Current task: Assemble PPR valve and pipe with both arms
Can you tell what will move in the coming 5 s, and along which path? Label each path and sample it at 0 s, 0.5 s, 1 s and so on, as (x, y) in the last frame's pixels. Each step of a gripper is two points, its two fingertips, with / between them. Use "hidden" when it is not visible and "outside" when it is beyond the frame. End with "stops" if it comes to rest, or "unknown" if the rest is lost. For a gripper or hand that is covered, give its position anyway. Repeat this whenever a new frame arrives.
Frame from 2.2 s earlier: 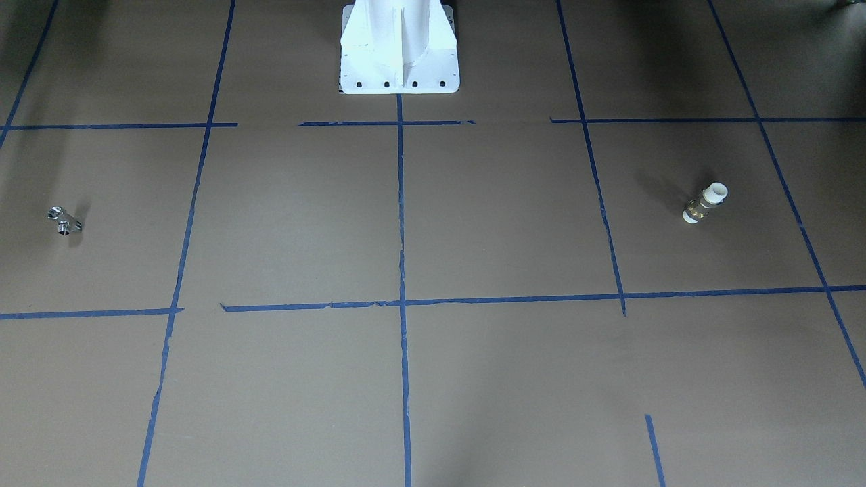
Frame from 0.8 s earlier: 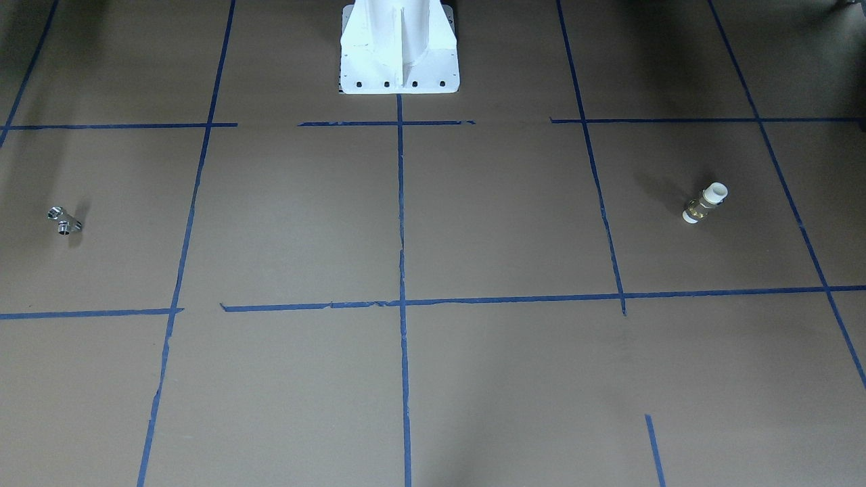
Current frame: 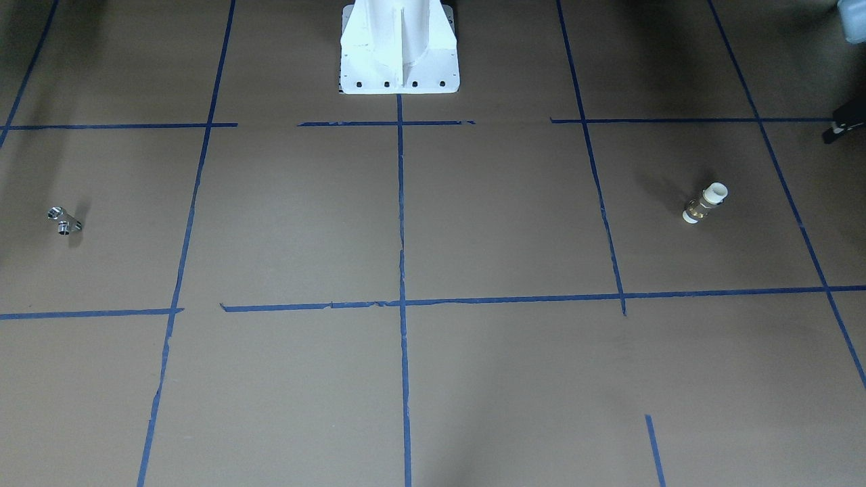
white and brass PPR valve: (705, 203) (705, 203) (705, 203) (705, 203) (705, 203) (705, 203) (705, 203) (705, 203) (705, 203) (631, 195) (553, 187)
robot's left gripper: outside/(825, 140) (792, 167)/(751, 163) (757, 188)/(713, 187) (732, 191)/(690, 191) (721, 193)/(692, 193) (724, 191)/(694, 191) (727, 193)/(696, 193) (727, 195)/(699, 195) (722, 197)/(705, 197) (702, 193)/(684, 193) (599, 183)/(580, 182)

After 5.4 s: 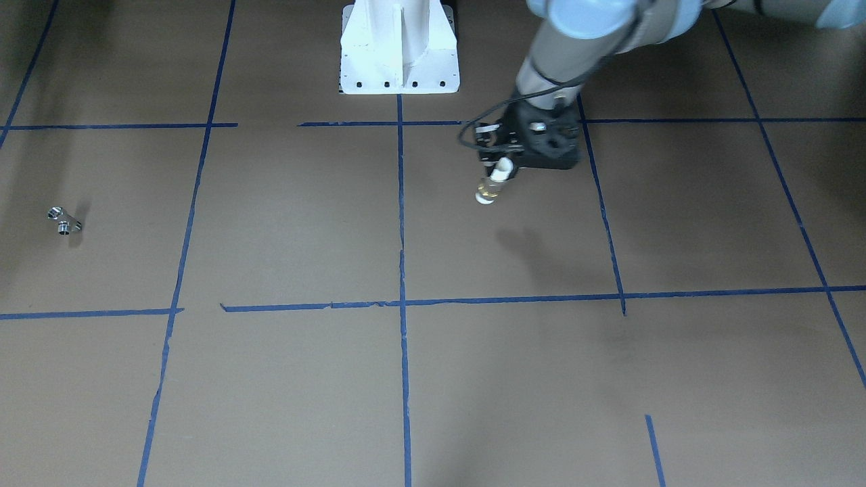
white and brass PPR valve: (494, 181) (416, 204) (405, 205) stops
robot's left gripper: (507, 176)/(488, 175) (428, 198)/(409, 199) (408, 203)/(389, 203) (408, 201)/(389, 201) (411, 201)/(391, 201) (415, 195)/(377, 195) (428, 171)/(379, 166) (448, 165)/(399, 160) (451, 159)/(402, 155) (461, 157)/(413, 153) (462, 156)/(413, 152)
robot's right gripper: outside outside outside outside outside outside outside (37, 188)/outside (72, 205)/(19, 217) (91, 213)/(41, 225) (92, 217)/(47, 228)

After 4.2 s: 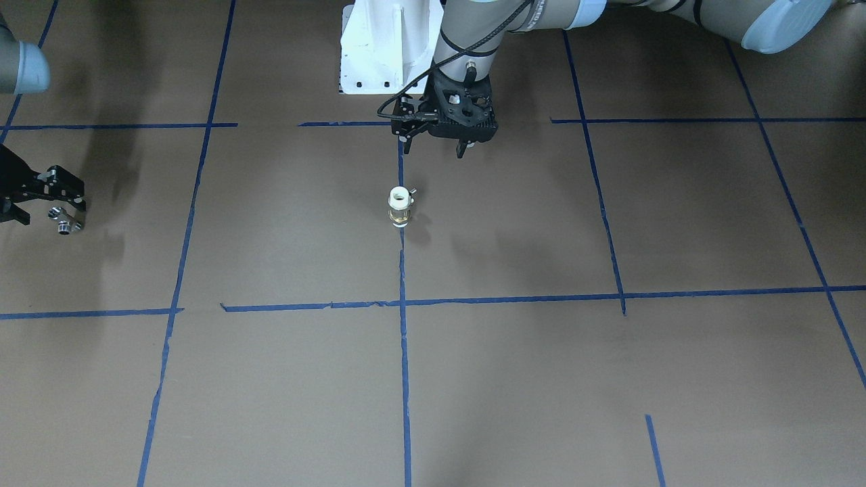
chrome pipe fitting: (64, 221) (64, 221) (64, 221) (64, 221) (155, 209) (249, 197) (331, 188) (387, 187) (396, 186) stops
robot's left gripper: (456, 157)/(407, 153) (461, 157)/(413, 153) (462, 156)/(414, 153) (462, 156)/(414, 153) (462, 155)/(413, 152) (479, 145)/(431, 140) (510, 139)/(464, 135) (528, 141)/(482, 139) stops
robot's right gripper: (82, 210)/(31, 222) (94, 215)/(44, 227) (89, 220)/(51, 228) (83, 223)/(59, 228) (93, 225)/(78, 229) (218, 213)/(204, 216) (352, 192)/(338, 193) (399, 194)/(385, 193) (406, 189)/(392, 188) stops

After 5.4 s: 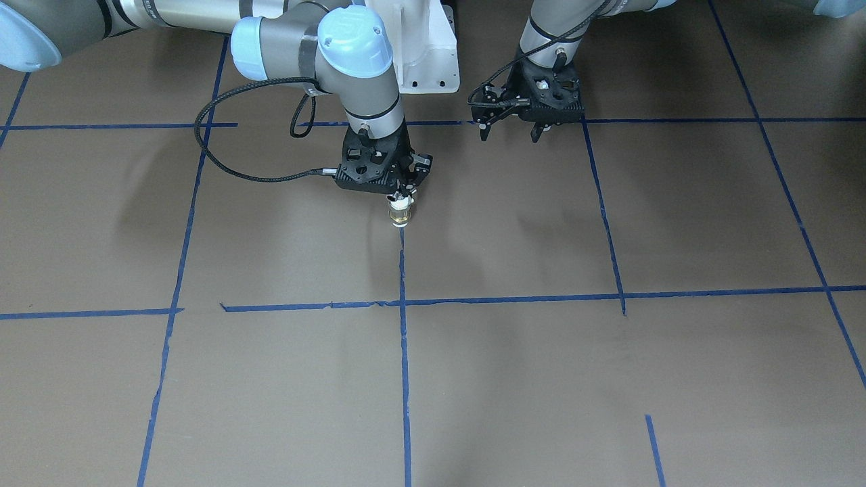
robot's left gripper: (530, 141)/(484, 140) (530, 140)/(484, 139) (532, 140)/(486, 139) (549, 143)/(502, 142) (605, 152)/(557, 148) (720, 158)/(668, 146) (849, 157)/(793, 142) outside/(846, 128) outside/(850, 123) outside/(850, 122) outside/(856, 114)
robot's right gripper: (407, 194)/(393, 193) (417, 194)/(382, 190) (420, 192)/(381, 188) (357, 163)/(307, 162) (207, 155)/(154, 157) (22, 155)/outside outside outside outside stops

